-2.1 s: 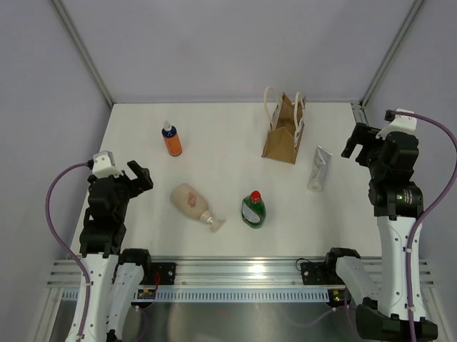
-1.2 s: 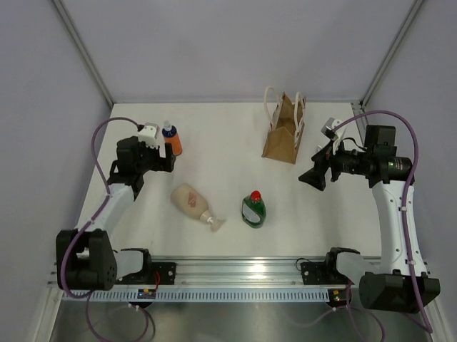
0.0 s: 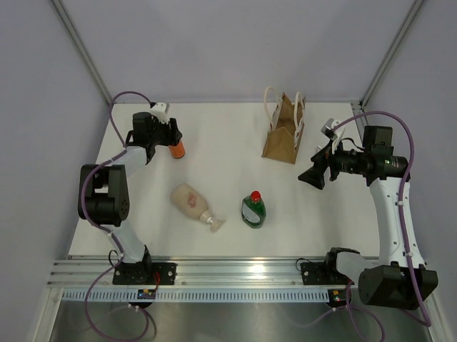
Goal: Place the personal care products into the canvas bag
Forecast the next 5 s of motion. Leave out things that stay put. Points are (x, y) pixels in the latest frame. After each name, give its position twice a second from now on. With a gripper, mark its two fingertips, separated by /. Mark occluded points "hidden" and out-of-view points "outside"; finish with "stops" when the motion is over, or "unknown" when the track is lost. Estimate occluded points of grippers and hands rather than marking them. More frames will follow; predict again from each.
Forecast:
orange bottle with blue top: (174, 142) (222, 120) (270, 82) (274, 102) (281, 100) hidden (281, 119) stops
robot's left gripper: (169, 132)/(181, 134) (216, 107)/(228, 110) (265, 65)/(277, 69) (268, 92)/(280, 95) (275, 87)/(288, 92) (273, 105)/(285, 109) (271, 95)/(292, 103) (253, 74)/(278, 84) (210, 134)/(234, 145) (197, 177)/(217, 182) (197, 177)/(217, 182)
robot's right gripper: (299, 176)/(311, 159) (309, 167)/(326, 154) (313, 162)/(331, 152) (313, 159)/(331, 149) (311, 162)/(328, 153) (308, 165)/(324, 156) (308, 167)/(323, 158) (314, 157)/(333, 159) (324, 157)/(343, 168) (322, 157)/(340, 168) (315, 161)/(331, 171)

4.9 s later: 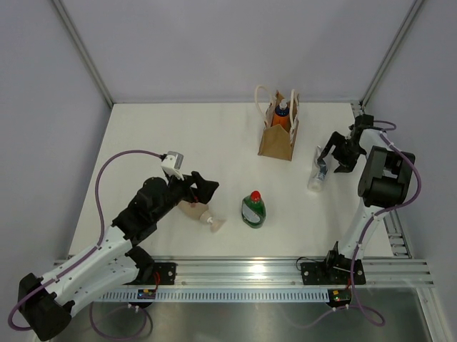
silver tube: (320, 168) (320, 168) (319, 168) (317, 164) (312, 155) (313, 163) (304, 165) (304, 167) (308, 170) (313, 170) (304, 165)
robot's left gripper: (197, 178)/(217, 182) (197, 179)/(218, 184) (199, 179)/(219, 183) (199, 179)/(219, 184) (201, 178)/(220, 183) (205, 180)/(223, 186) (205, 180)/(223, 186) (203, 182)/(221, 188) (202, 184)/(220, 189) (202, 184)/(219, 190) (219, 168)/(236, 178)
robot's right gripper: (319, 160)/(334, 171) (313, 162)/(328, 170) (314, 163)/(326, 169) (318, 160)/(327, 166) (314, 153)/(319, 156) (315, 158)/(319, 160) (304, 155)/(321, 159) (294, 163)/(313, 165) (300, 163)/(313, 165) (308, 162)/(318, 166) (301, 158)/(309, 161)

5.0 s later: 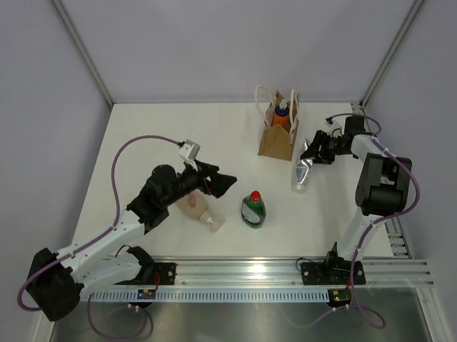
silver tube: (304, 165) (299, 167) (291, 169) (283, 171) (273, 176) (264, 150) (273, 114) (277, 98) (280, 98) (283, 114) (283, 118)
robot's left gripper: (219, 168)/(236, 178) (265, 166)/(280, 176) (273, 174)/(287, 183) (277, 173)/(290, 183) (280, 181)/(282, 182) (267, 158)/(270, 160) (282, 97)/(286, 99) (278, 97)/(282, 99) (282, 99)/(287, 100) (286, 117)/(290, 118) (283, 119)/(292, 121)
robot's right gripper: (301, 158)/(309, 161) (300, 162)/(306, 164) (296, 164)/(300, 166) (283, 167)/(286, 167) (280, 169)/(286, 168) (300, 151)/(313, 142) (306, 158)/(319, 149) (306, 159)/(319, 152) stops

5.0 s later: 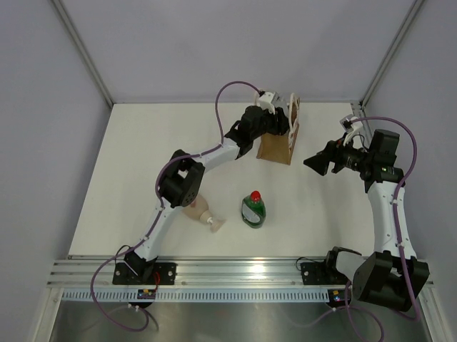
green bottle with red cap: (253, 210) (253, 210) (253, 210) (253, 210) (253, 209) (251, 208) (257, 196) (263, 173) (276, 114) (278, 103) (281, 105)
robot's left gripper: (283, 119)/(292, 121) (281, 108)/(299, 115) (239, 101)/(261, 115) (177, 174)/(200, 178) (163, 188)/(185, 186) (164, 189)/(185, 187) (183, 192)/(203, 194) (189, 190)/(208, 194) (186, 189)/(205, 193) (185, 190)/(204, 194) (185, 193)/(204, 197)
robot's right gripper: (305, 161)/(317, 154) (302, 178)/(311, 159) (277, 223)/(279, 198) (258, 218)/(269, 199) (246, 217)/(260, 201) (246, 209)/(254, 201) (256, 210)/(262, 200) (261, 175)/(268, 166) (279, 107)/(289, 102) (273, 98)/(283, 95) (276, 106)/(286, 101)

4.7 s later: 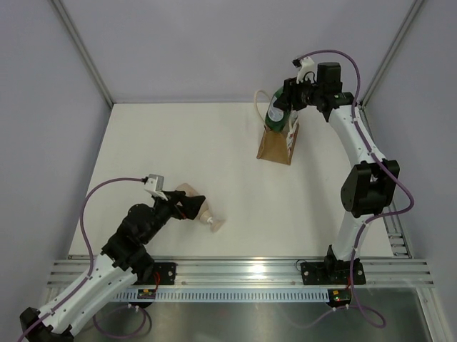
green bottle with red cap: (279, 108) (282, 103) (284, 105) (282, 116) (280, 127) (280, 131) stops
beige pump bottle: (195, 205) (195, 205) (195, 205) (195, 205) (195, 205) (195, 205) (196, 206) (201, 204) (218, 204) (232, 205) (241, 210)
robot's left gripper: (185, 192)/(204, 196) (185, 193)/(204, 196) (186, 193)/(205, 197) (186, 194)/(205, 197) (183, 196)/(201, 194) (171, 213)/(188, 196) (179, 215)/(198, 199) (192, 210)/(211, 196) (213, 201)/(228, 193) (229, 211)/(241, 204) (238, 212)/(246, 204)
robot's right gripper: (274, 104)/(284, 100) (277, 105)/(287, 101) (278, 100)/(288, 94) (274, 111)/(282, 103) (272, 134)/(280, 128) (267, 128)/(282, 119) (280, 130)/(296, 113) (276, 176)/(283, 159) (268, 204)/(266, 180) (271, 207)/(261, 182) (257, 214)/(243, 192)

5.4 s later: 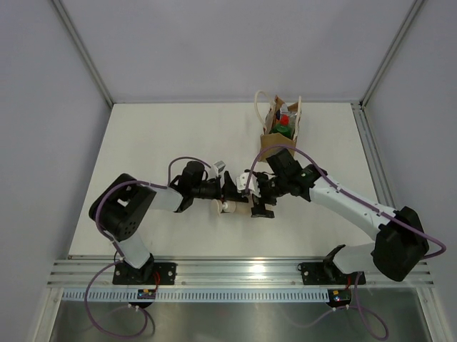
beige pump bottle: (242, 205) (240, 200) (238, 197) (233, 200) (230, 197) (229, 197) (228, 194) (228, 192) (227, 190) (223, 190) (219, 190)
robot's left gripper: (242, 208)/(248, 199) (244, 202)/(249, 192) (243, 199)/(247, 187) (240, 207)/(245, 194) (234, 205)/(246, 191) (227, 206)/(241, 194) (228, 202)/(242, 189) (230, 200)/(243, 185) (228, 199)/(241, 184) (216, 195)/(229, 178) (215, 198)/(229, 183)
robot's right gripper: (252, 216)/(247, 191) (242, 208)/(247, 184) (240, 203)/(243, 180) (237, 208)/(239, 187) (233, 205)/(234, 185) (230, 207)/(231, 188) (229, 203)/(230, 183) (226, 200)/(230, 178) (225, 199)/(229, 178) (228, 192)/(230, 180) (230, 196)/(234, 179)

